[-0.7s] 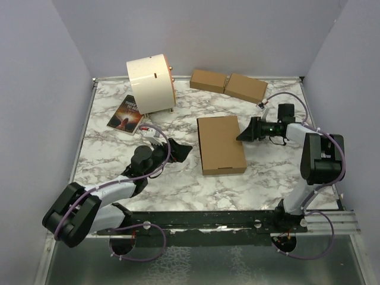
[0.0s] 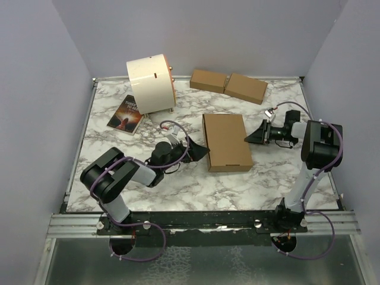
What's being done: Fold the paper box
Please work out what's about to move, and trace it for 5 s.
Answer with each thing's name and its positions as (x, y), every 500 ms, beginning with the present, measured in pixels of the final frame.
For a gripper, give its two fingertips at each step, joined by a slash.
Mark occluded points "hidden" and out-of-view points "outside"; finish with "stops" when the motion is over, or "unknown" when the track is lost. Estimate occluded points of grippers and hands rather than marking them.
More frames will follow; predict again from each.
large brown cardboard box: (227, 142) (229, 141) (229, 139) (214, 129) (179, 134) (190, 133) (198, 143) (199, 148) stops
robot's left gripper: (198, 150)/(209, 149) (208, 149)/(219, 148) (210, 149)/(219, 148) (196, 139)/(208, 140) (169, 126)/(184, 131) (184, 133)/(197, 142) (201, 141)/(218, 156) (168, 136)/(185, 140) (139, 104)/(157, 104) (124, 77)/(147, 82) (124, 78)/(148, 82)
robot's right gripper: (245, 140)/(246, 141) (248, 140)/(248, 141) (248, 139)/(249, 141) (253, 131)/(255, 130) (253, 131)/(256, 130) (253, 131)/(256, 130) (253, 132)/(256, 131) (258, 127)/(263, 120) (277, 85)/(297, 65) (291, 62)/(318, 42) (295, 59)/(324, 44)

